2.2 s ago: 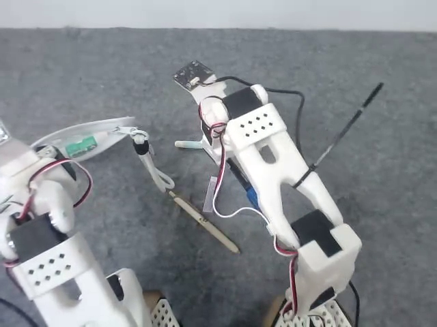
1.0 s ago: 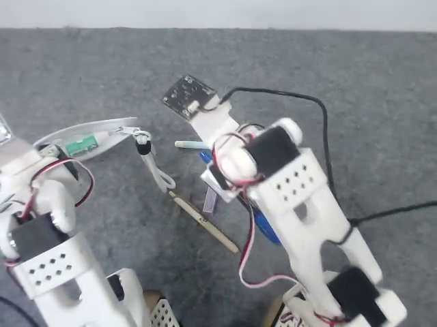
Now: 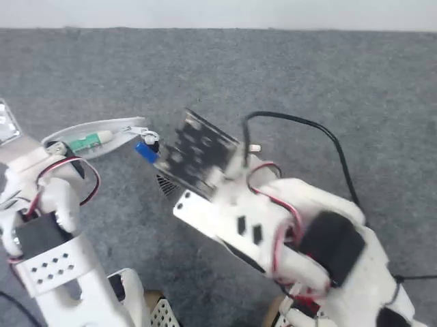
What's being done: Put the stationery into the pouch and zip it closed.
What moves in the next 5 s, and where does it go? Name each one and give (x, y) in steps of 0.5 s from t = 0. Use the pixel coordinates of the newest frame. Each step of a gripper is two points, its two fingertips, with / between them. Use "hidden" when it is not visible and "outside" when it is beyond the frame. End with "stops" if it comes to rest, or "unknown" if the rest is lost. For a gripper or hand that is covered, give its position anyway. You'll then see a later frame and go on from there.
white mesh zipper pouch: (93, 141) (93, 141) (93, 141) (98, 140) (104, 140) (108, 140) (125, 140) stops
blue pen: (191, 191) (171, 194) (157, 181) (137, 174) (132, 172) (137, 174) (132, 167) (136, 148) (135, 136) (130, 137) (131, 139)
green and white glue stick: (89, 142) (89, 142) (89, 142) (92, 140) (96, 139) (100, 139) (116, 138) stops
left gripper: (68, 159)/(73, 155) (68, 159)/(73, 155) (68, 159)/(73, 155) (72, 158)/(77, 154) (77, 159)/(83, 155) (80, 159)/(86, 155) (92, 156)/(98, 153) stops
right gripper: (156, 172)/(165, 159) (137, 183)/(147, 168) (126, 170)/(137, 153) (124, 175)/(137, 159) (124, 178)/(137, 163) (129, 179)/(140, 165) (125, 170)/(136, 158) (130, 149)/(142, 139) (129, 137)/(139, 127) (123, 138)/(131, 128) (123, 140)/(131, 131)

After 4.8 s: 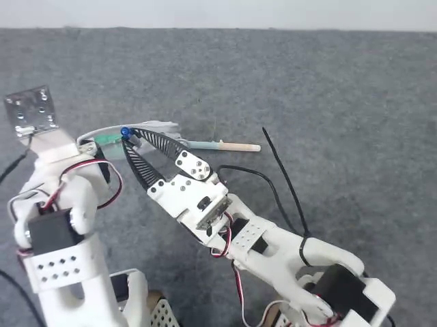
white mesh zipper pouch: (126, 141) (126, 142) (126, 141) (123, 141) (113, 141) (103, 142) (95, 141) stops
blue pen: (130, 138) (132, 140) (133, 141) (133, 142) (126, 142) (118, 143) (110, 144) stops
green and white glue stick: (114, 139) (115, 140) (115, 139) (114, 139) (109, 141) (103, 143) (95, 145) stops
left gripper: (93, 157)/(98, 154) (94, 159)/(100, 155) (94, 159)/(100, 155) (91, 158)/(97, 155) (82, 158)/(87, 154) (74, 158)/(79, 154) (67, 159)/(72, 155) stops
right gripper: (123, 139)/(131, 129) (124, 142)/(132, 133) (124, 141)/(140, 122) (126, 142)/(148, 113) (149, 134)/(172, 106) (175, 128)/(199, 104) (195, 150)/(220, 129) (198, 171)/(225, 160) (200, 185)/(228, 178) (203, 188)/(230, 182) (208, 189)/(226, 187)

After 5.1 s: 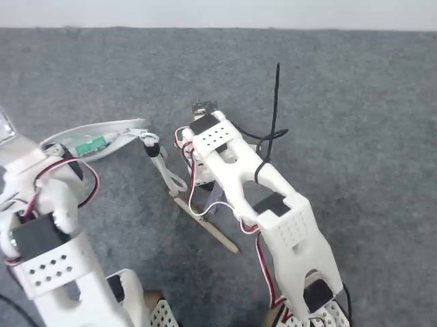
lilac pencil lead case: (215, 196) (214, 193) (213, 188) (212, 180) (220, 185) (213, 177) (203, 153) (193, 126) (180, 103) (153, 100) (141, 106)
right gripper: (210, 189)/(225, 189) (207, 184)/(222, 184) (206, 177)/(220, 177) (205, 168)/(220, 167) (212, 172)/(229, 170) (205, 163)/(222, 159) (197, 137)/(214, 132) (191, 108)/(208, 103) (180, 85)/(197, 78) (151, 86)/(166, 74) (136, 96)/(151, 82)

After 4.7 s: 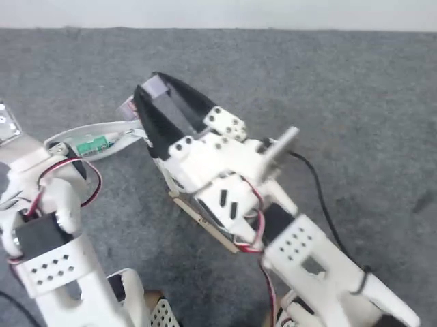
lilac pencil lead case: (142, 99) (140, 111) (138, 123) (126, 127) (112, 140) (111, 141) (106, 144) (101, 146) (100, 146) (98, 147) (95, 148)
right gripper: (139, 87)/(154, 72) (135, 102)/(150, 88) (131, 117)/(145, 104) (119, 117)/(131, 104) (104, 135)/(116, 122) (103, 138)/(117, 120) (103, 139)/(118, 120) (110, 137)/(125, 118) (127, 131)/(142, 113) (162, 115)/(180, 103) (193, 102)/(215, 95)

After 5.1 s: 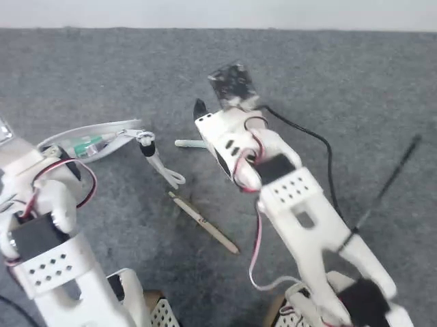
white mesh zipper pouch: (89, 142) (83, 144) (77, 145) stops
blue pen: (104, 145) (97, 147) (90, 150) (86, 151) stops
lilac pencil lead case: (94, 148) (88, 150) (82, 152) stops
pastel blue and peach pen: (218, 146) (218, 146) (218, 146) (218, 146) (217, 148) (219, 157) (226, 168) (230, 175) (229, 175) (227, 173) (222, 167)
green and white glue stick: (90, 146) (84, 147) (78, 149) stops
left gripper: (63, 161)/(68, 157) (58, 163)/(64, 159) (54, 165)/(59, 161) stops
right gripper: (199, 99)/(223, 93) (199, 120)/(220, 110) (199, 141)/(217, 126) (201, 157)/(216, 138) (205, 162)/(216, 143) (209, 164)/(215, 149) (213, 171)/(217, 160) (215, 175)/(218, 167) (214, 175)/(217, 167) (212, 171)/(215, 163) (209, 159)/(215, 153)

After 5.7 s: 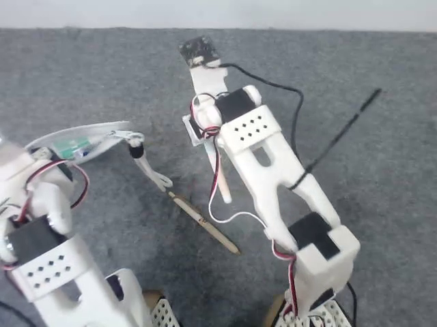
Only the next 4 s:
white mesh zipper pouch: (78, 145) (95, 143) (104, 142) (115, 143) (132, 146) (147, 149) (148, 150) stops
blue pen: (86, 153) (102, 148) (110, 146) (123, 148) (142, 151) (157, 153) (158, 155) stops
lilac pencil lead case: (79, 153) (90, 148) (96, 146) (109, 146) (130, 146) (147, 147) (149, 149) (150, 150) (151, 151)
pastel blue and peach pen: (215, 158) (210, 160) (207, 167) (205, 164) (203, 151) (200, 140) (191, 143) (182, 145) (174, 143)
green and white glue stick: (74, 149) (85, 144) (90, 142) (102, 142) (120, 141) (135, 141) stops
left gripper: (55, 163)/(61, 159) (70, 160)/(75, 156) (77, 160)/(83, 155) (87, 158)/(93, 155) (101, 155)/(107, 153) (112, 153)/(119, 151) stops
right gripper: (205, 142)/(214, 139) (198, 141)/(207, 138) (193, 147)/(203, 143) (193, 145)/(205, 140) (195, 135)/(212, 130) (195, 128)/(216, 123) (186, 132)/(207, 126) (177, 135)/(199, 129) (170, 134)/(191, 127)

